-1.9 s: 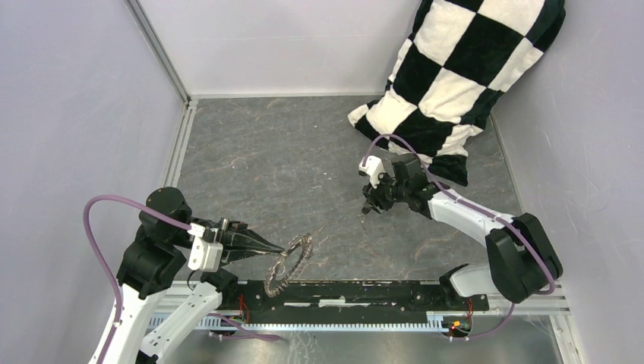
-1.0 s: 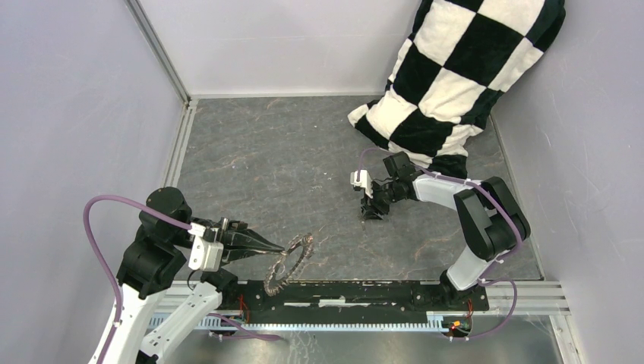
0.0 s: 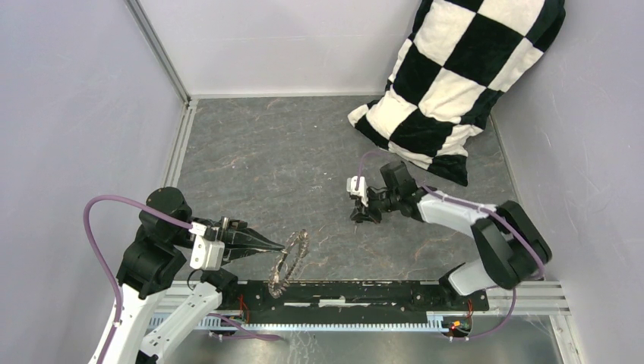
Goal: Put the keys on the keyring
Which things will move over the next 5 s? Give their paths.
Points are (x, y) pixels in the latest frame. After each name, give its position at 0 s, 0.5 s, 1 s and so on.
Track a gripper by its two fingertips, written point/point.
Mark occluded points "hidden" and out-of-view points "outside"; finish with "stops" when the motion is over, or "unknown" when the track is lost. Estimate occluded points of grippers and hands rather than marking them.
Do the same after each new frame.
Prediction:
small black-headed key: (356, 219) (340, 228) stops
robot's right gripper: (351, 218)/(351, 218) (338, 225)/(338, 225) (339, 231)/(339, 231) (331, 225)/(331, 224) (335, 232)/(339, 209) (336, 211)/(348, 186) (345, 208)/(360, 190) (339, 226)/(348, 209) (335, 226)/(340, 215) stops

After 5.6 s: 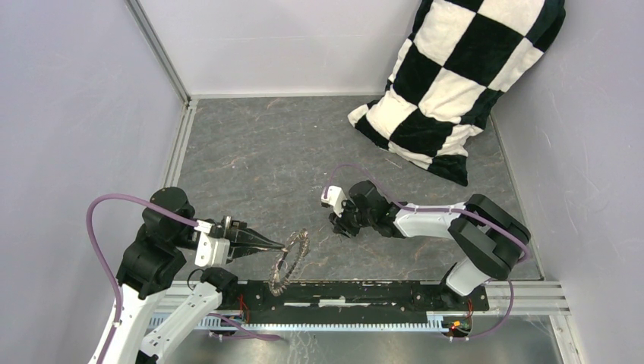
large metal keyring: (289, 262) (289, 262) (289, 261) (295, 258) (301, 253) (303, 249) (305, 241) stops
small black-headed key: (340, 226) (339, 226) (336, 224) (336, 218) (326, 228) (325, 232) (325, 229) (320, 231) (319, 231) stops
robot's left gripper: (284, 248)/(284, 248) (284, 248)/(284, 248) (284, 248)/(284, 248) (290, 244)/(290, 244) (296, 239)/(296, 239) (298, 238)/(298, 238) (301, 226)/(301, 226) stops
robot's right gripper: (333, 230)/(336, 224) (333, 229)/(334, 225) (333, 223)/(333, 223) (338, 207)/(338, 207) (325, 225)/(325, 225) (321, 231)/(321, 231) (321, 227)/(321, 227) (319, 225)/(319, 225) (316, 226)/(316, 226) stops

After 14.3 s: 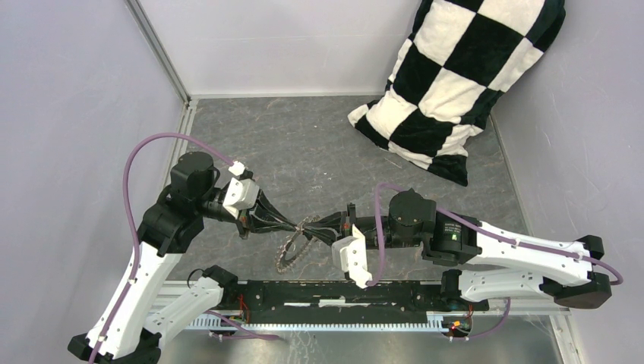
large metal keyring: (297, 244) (296, 248) (295, 250) (295, 250) (297, 253) (297, 261) (292, 264) (291, 265) (293, 265) (293, 262) (296, 247)
small black-headed key: (307, 234) (304, 234) (301, 231) hidden hidden hidden hidden hidden hidden (301, 246) (305, 227)
robot's left gripper: (296, 228)/(296, 228) (296, 232)/(296, 232) (295, 233)/(295, 233) (294, 230)/(294, 230) (294, 231)/(294, 231) (292, 239)/(292, 239) (291, 243)/(291, 243) (290, 245)/(290, 245) (290, 245)/(290, 245) (291, 242)/(291, 242) (294, 229)/(294, 229)
robot's right gripper: (303, 228)/(303, 228) (297, 227)/(297, 227) (290, 225)/(290, 225) (288, 224)/(287, 214) (288, 223)/(285, 208) (287, 232)/(283, 215) (290, 241)/(284, 226) (287, 244)/(280, 228) (289, 240)/(281, 224) (297, 239)/(282, 195) (305, 217)/(302, 182)

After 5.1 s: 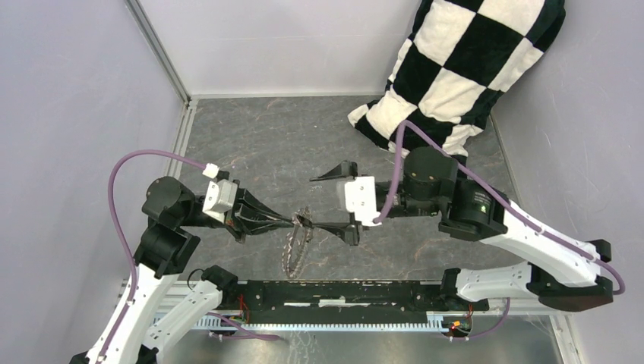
large metal keyring: (297, 243) (298, 230) (298, 225) (297, 229) (298, 229) (299, 229) (301, 230) (305, 242) (304, 253) (300, 258) (301, 257)
small black-headed key: (306, 222) (302, 204) (302, 202) (302, 203) (300, 202) (299, 197) (299, 200) (300, 214) (300, 228) (298, 236) (297, 237)
robot's left gripper: (294, 221)/(294, 221) (294, 205)/(294, 205) (294, 204)/(294, 204) (294, 205)/(294, 205) (294, 205)/(294, 205) (293, 205)/(293, 205) (293, 207)/(293, 207) (286, 210)/(287, 225) (290, 220)/(289, 234) (287, 235)/(284, 246) (284, 231)/(283, 241)
robot's right gripper: (312, 222)/(309, 182) (314, 221)/(314, 213) (304, 226)/(303, 214) (297, 204)/(297, 193) (295, 208)/(295, 200) (295, 208)/(294, 203) (293, 206)/(293, 206) (301, 221)/(301, 221) (296, 239)/(296, 239) (291, 240)/(291, 240) (290, 243)/(290, 243)

